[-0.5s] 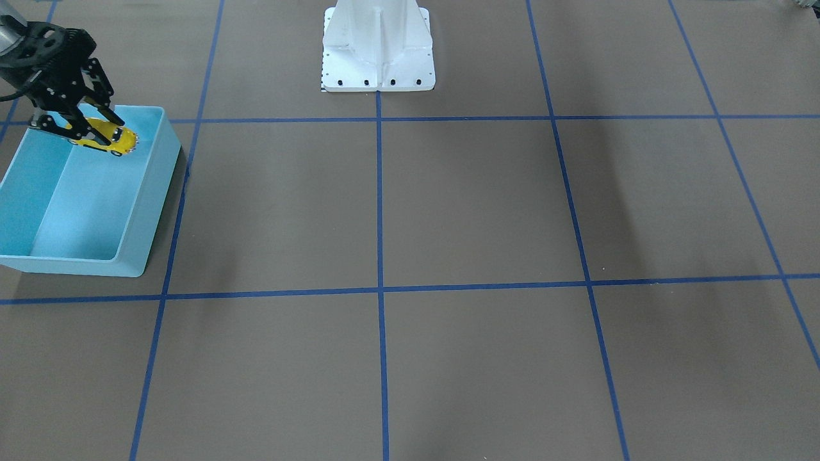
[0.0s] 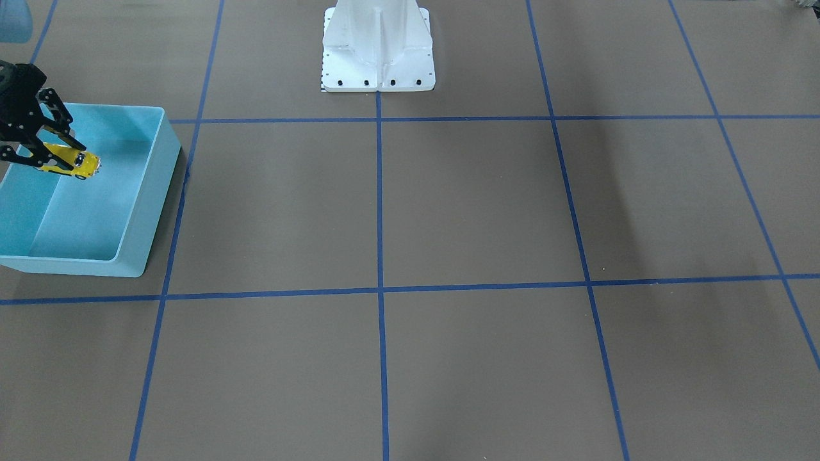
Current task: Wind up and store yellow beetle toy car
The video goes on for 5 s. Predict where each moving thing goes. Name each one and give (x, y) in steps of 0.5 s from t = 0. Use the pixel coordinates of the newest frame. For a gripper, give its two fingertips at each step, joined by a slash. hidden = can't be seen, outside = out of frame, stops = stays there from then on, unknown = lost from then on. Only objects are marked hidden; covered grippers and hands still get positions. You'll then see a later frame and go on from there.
yellow beetle toy car: (69, 161) (82, 176) (95, 190) (105, 195) stops
robot's right gripper: (84, 150)/(73, 167) (89, 172)/(79, 188) (109, 180)/(102, 196) (119, 173)/(106, 201) (112, 154)/(89, 195) (57, 146)/(11, 184) outside outside outside outside outside

